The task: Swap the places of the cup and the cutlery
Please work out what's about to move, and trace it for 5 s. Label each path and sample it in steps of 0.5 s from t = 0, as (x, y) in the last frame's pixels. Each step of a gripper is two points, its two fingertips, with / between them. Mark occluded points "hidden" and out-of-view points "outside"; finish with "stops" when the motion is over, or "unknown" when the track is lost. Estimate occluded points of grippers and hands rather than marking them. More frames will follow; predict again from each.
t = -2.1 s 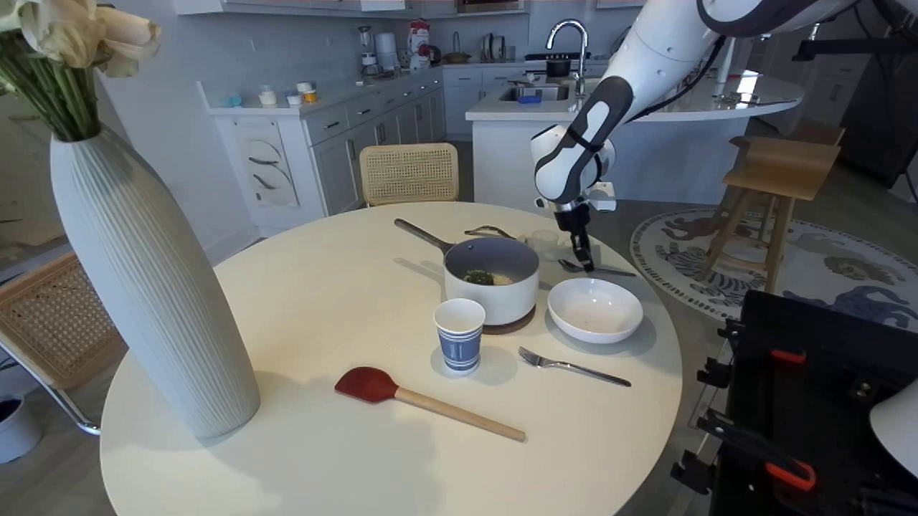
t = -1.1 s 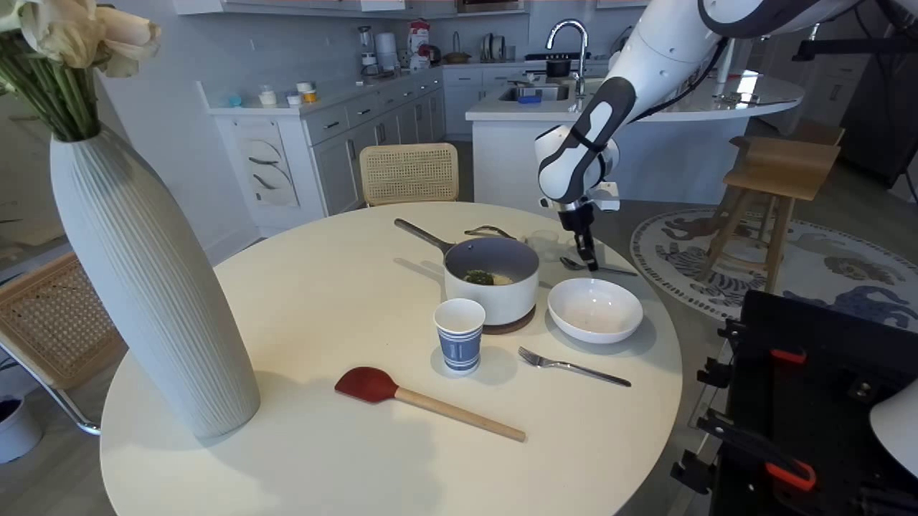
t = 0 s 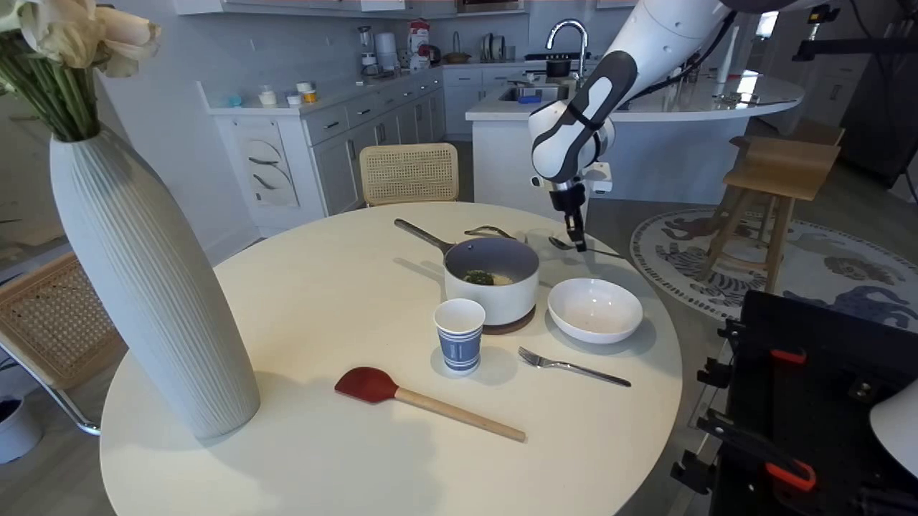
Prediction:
metal spoon: (584, 249) (574, 247) (565, 245) (578, 240) (585, 241) (589, 261) (602, 282) (620, 301) (622, 325) (618, 347) (603, 361)
gripper: (583, 248)/(583, 250) (568, 245)/(568, 246) (565, 244)/(565, 246) (581, 238)/(581, 239) (586, 241)/(586, 243) (589, 260)/(588, 262) (600, 282)/(600, 284) (620, 302)/(620, 305) (630, 324)/(630, 327) (618, 349)/(618, 353) (603, 362)/(603, 365)

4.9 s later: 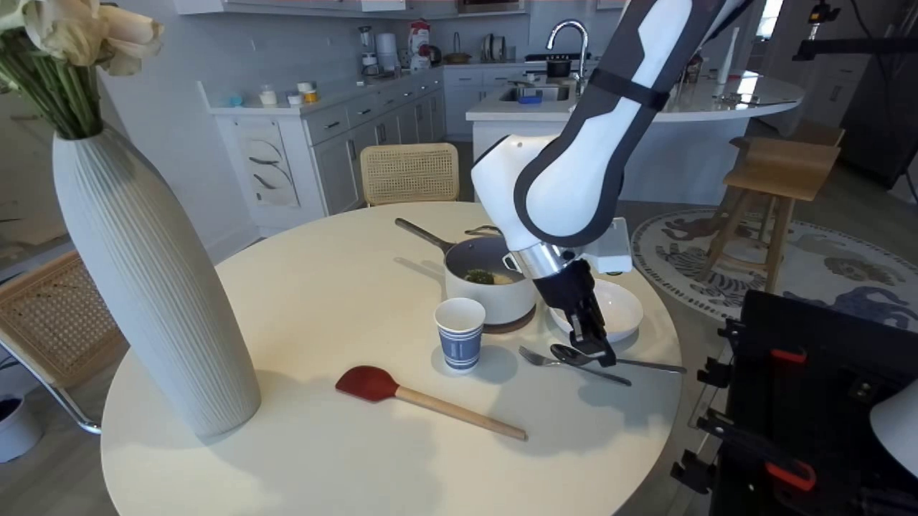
metal spoon: (607, 360) (593, 366) (579, 372) (568, 377) (564, 381) (561, 384) stops
gripper: (607, 360)/(607, 363) (592, 367)/(592, 370) (580, 374)/(580, 377) (569, 377)/(568, 380) (564, 382)/(564, 386) (561, 384)/(561, 388) (559, 386)/(559, 389) (559, 382)/(557, 394) (558, 368)/(552, 400) (548, 356)/(538, 390) (536, 332)/(524, 365)

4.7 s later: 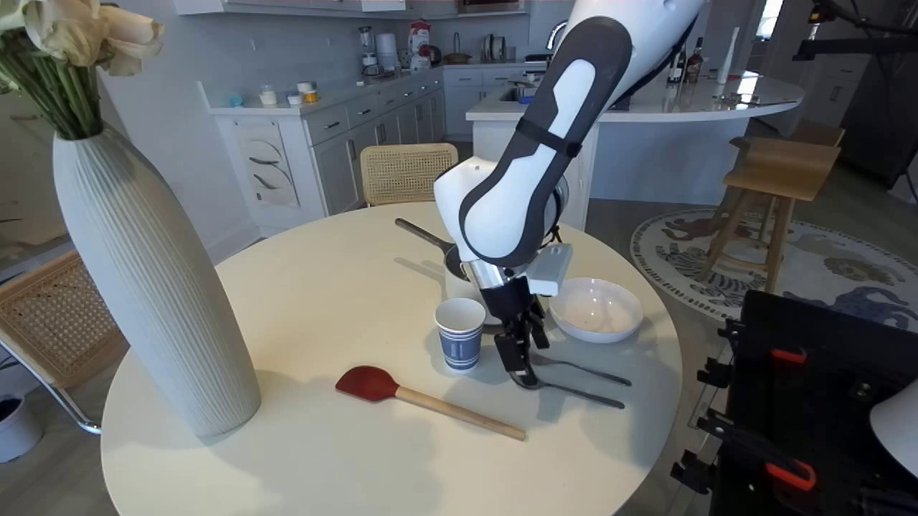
gripper: (543, 349)/(532, 382) (535, 326)/(524, 358) (533, 310)/(522, 343) (511, 299)/(499, 331) (492, 299)/(478, 331) (473, 308)/(460, 340) (458, 315)/(444, 346) (448, 320)/(435, 352) (443, 327)/(432, 359) (441, 337)/(436, 350) (438, 327)/(437, 328)

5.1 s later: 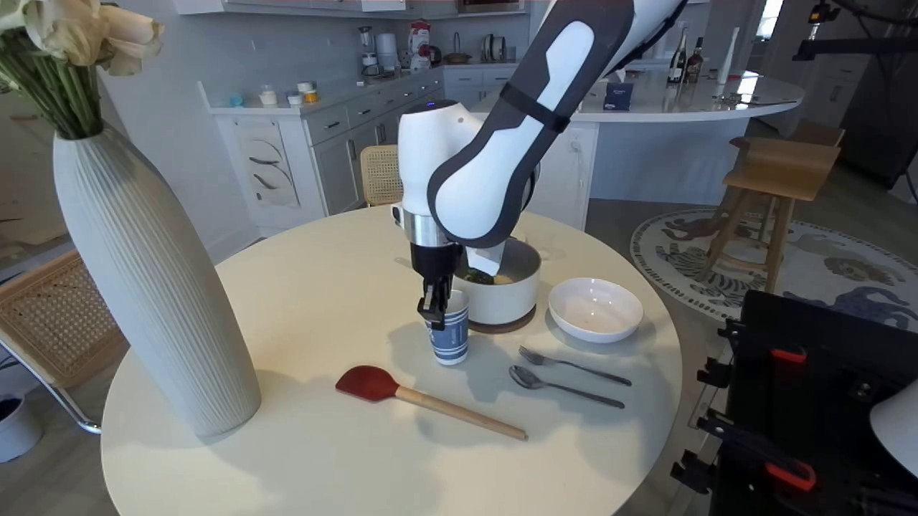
blue and white paper cup: (448, 325) (445, 310) (470, 285) (521, 248) (560, 223) (582, 211) (588, 212) (587, 228) (588, 239) (588, 246) (588, 252)
gripper: (438, 326)/(438, 327) (434, 311)/(434, 312) (455, 288)/(454, 289) (512, 245)/(511, 246) (562, 207)/(561, 208) (583, 196)/(582, 197) (576, 207)/(575, 207) (574, 225)/(573, 226) (580, 238)/(579, 239) (580, 245)/(579, 246) (576, 252)/(575, 252)

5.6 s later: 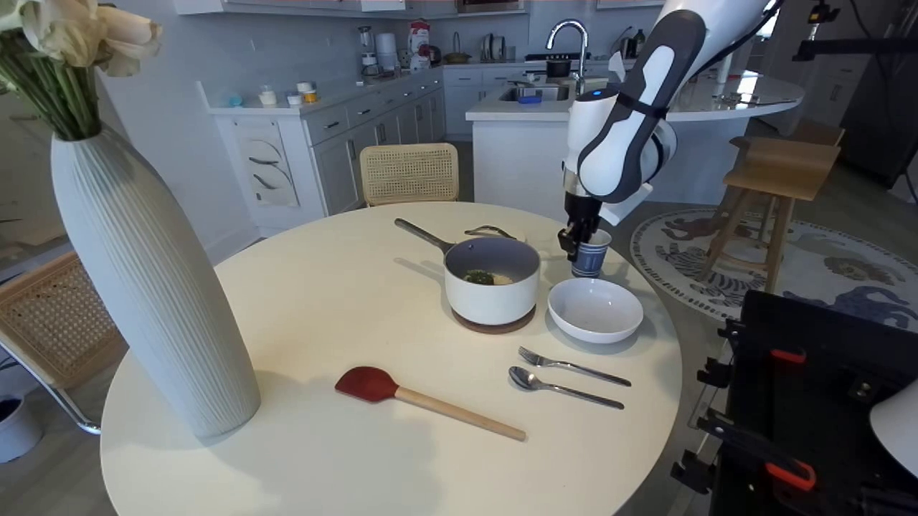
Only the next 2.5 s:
gripper: (582, 250)/(573, 259) (585, 244)/(566, 263) (580, 230)/(561, 249) (577, 200)/(557, 218) (582, 197)/(564, 216) (582, 197)/(564, 216)

